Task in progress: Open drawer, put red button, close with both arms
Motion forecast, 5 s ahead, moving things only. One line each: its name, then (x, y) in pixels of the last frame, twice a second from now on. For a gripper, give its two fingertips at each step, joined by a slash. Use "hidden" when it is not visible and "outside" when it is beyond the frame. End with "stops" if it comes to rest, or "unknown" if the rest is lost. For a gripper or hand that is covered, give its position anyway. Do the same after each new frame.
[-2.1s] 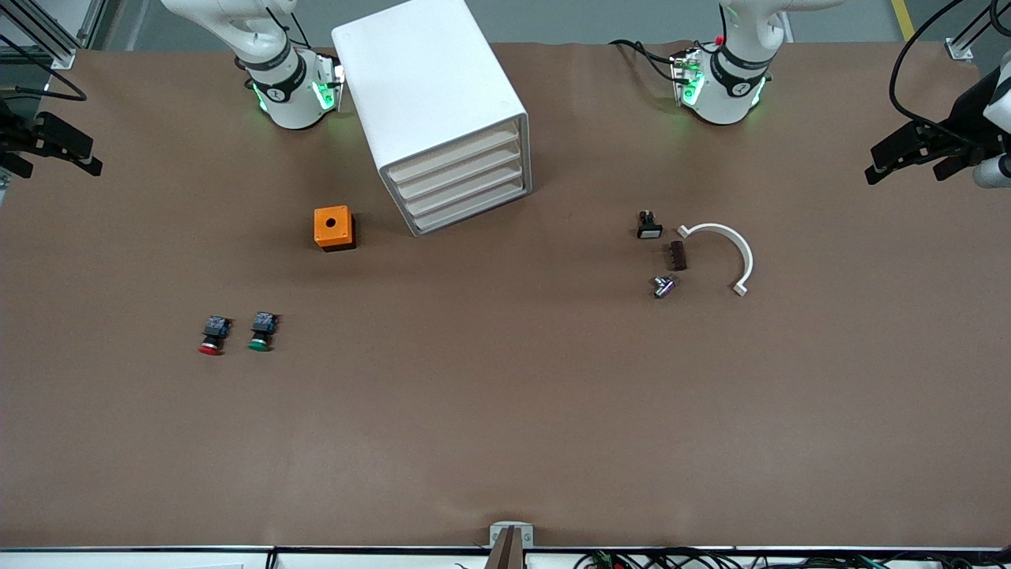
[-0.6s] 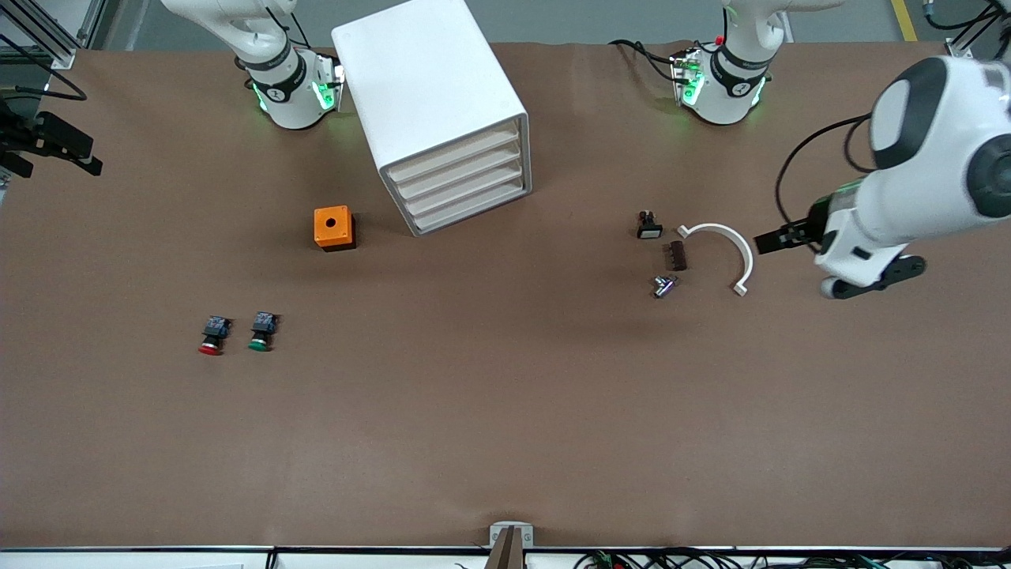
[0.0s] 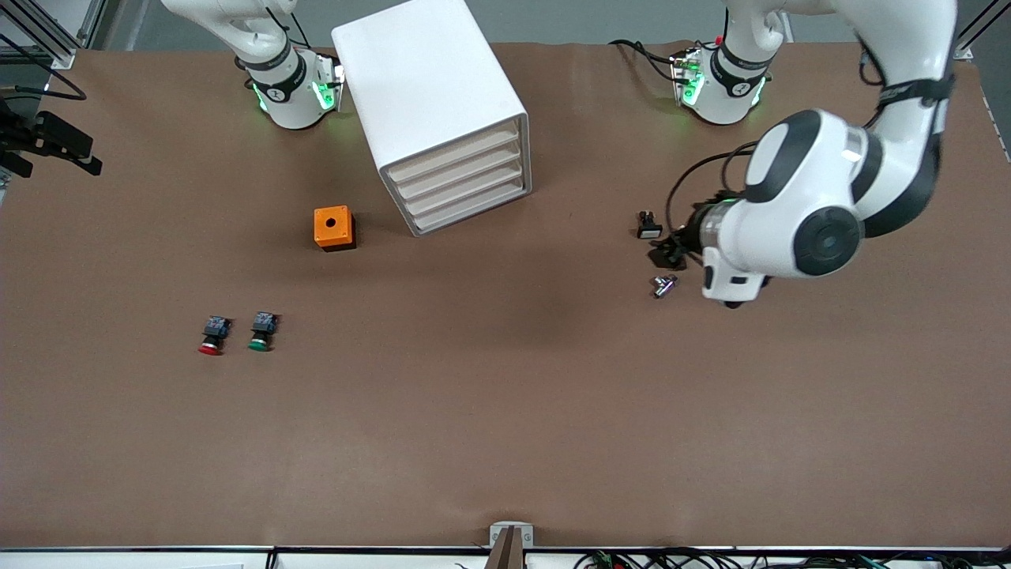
white cabinet drawer: (441, 144) (441, 144) (441, 144) (441, 144) (441, 144) (441, 144) (441, 144) (442, 147) (452, 164) (463, 188) (466, 193)
robot's left gripper: (656, 245)/(695, 210) (581, 244)/(601, 199) (538, 228)/(545, 190) (519, 208)/(521, 174) (505, 183)/(506, 162) (499, 165)/(499, 145) (493, 152)/(494, 143) (495, 157)/(496, 151) (507, 187)/(508, 180) (524, 219)/(524, 211) (528, 231)/(528, 216)
robot's right gripper: (33, 171)/(97, 169) (28, 169)/(92, 167) (29, 172)/(93, 171) (40, 189)/(103, 188) (57, 231)/(116, 232) (85, 259)/(138, 266) (148, 307)/(193, 314) (180, 326)/(220, 333) (185, 324)/(224, 331) (188, 324)/(227, 331) (193, 326)/(228, 330)

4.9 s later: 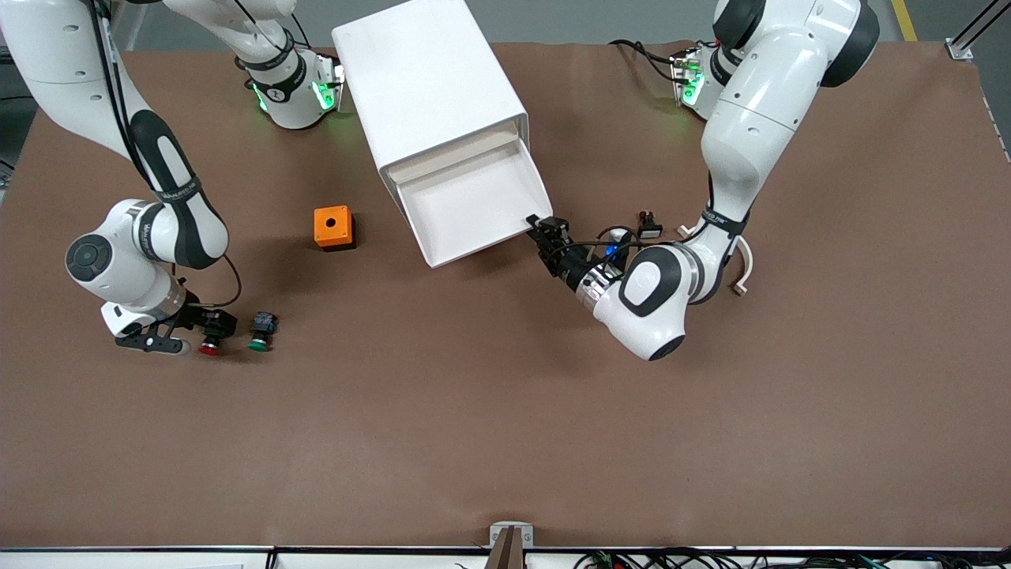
red push button: (213, 335) (215, 334) (216, 334) (232, 315) (311, 252) (370, 232) (429, 212) (473, 201) (488, 203) stops
robot's left gripper: (528, 228)/(528, 217) (528, 256)/(534, 219) (557, 269)/(580, 227) (594, 277)/(632, 249) (620, 297)/(662, 273) (626, 294)/(671, 274) (604, 277)/(651, 261) stops
robot's right gripper: (191, 325)/(229, 330) (205, 328)/(222, 330) (213, 324)/(229, 326) (228, 302)/(245, 307) (315, 233)/(332, 243) (406, 189)/(422, 201) (447, 186)/(462, 197) (479, 189)/(493, 201) (488, 190)/(503, 201) (485, 188)/(500, 198) (475, 179)/(510, 201)

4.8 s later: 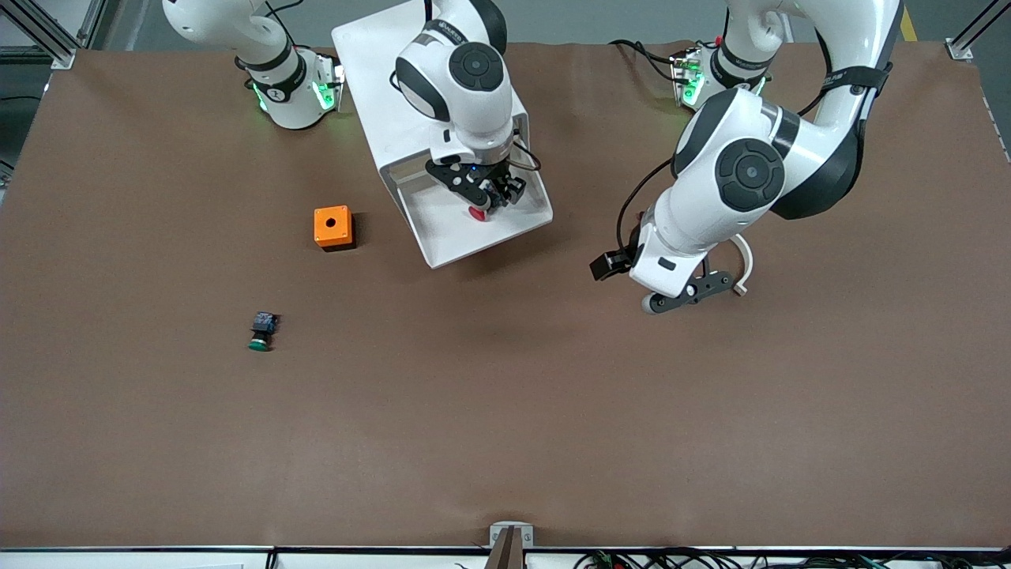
red push button: (487, 201) (487, 201) (487, 201) (487, 201) (487, 201) (483, 195) (475, 177) hidden hidden hidden hidden
white cabinet drawer: (466, 193) (466, 193) (466, 193) (466, 193) (466, 193) (463, 187) (453, 166) (444, 150) stops
robot's left gripper: (601, 275)/(648, 259) (601, 275)/(648, 259) (574, 280)/(621, 268) (515, 276)/(558, 268) (489, 260)/(531, 249) (481, 252)/(521, 238) (474, 225)/(514, 208) (464, 204)/(502, 188) (455, 193)/(493, 175) (454, 192)/(491, 173) (464, 223)/(503, 204)
robot's right gripper: (479, 184)/(505, 201) (455, 180)/(499, 201) (380, 211)/(432, 224) (224, 236)/(282, 238) (92, 226)/(152, 223) (83, 222)/(142, 220) (65, 221)/(126, 220) (27, 185)/(92, 187) (19, 185)/(83, 186) (23, 176)/(88, 174) (24, 178)/(88, 174)

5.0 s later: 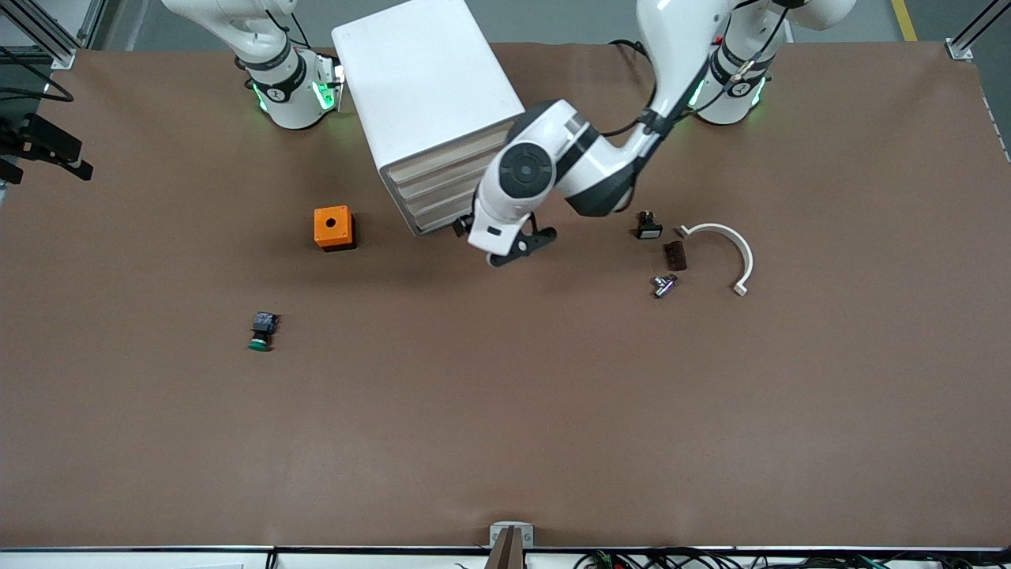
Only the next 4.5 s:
robot's left gripper: (467, 227)/(506, 208) (518, 255)/(563, 242) (614, 245)/(663, 239) (691, 228)/(740, 229) (767, 199)/(819, 209) (833, 178)/(892, 188) (867, 178)/(929, 185) (852, 213)/(913, 212) (865, 225)/(928, 223) (864, 230)/(927, 229)

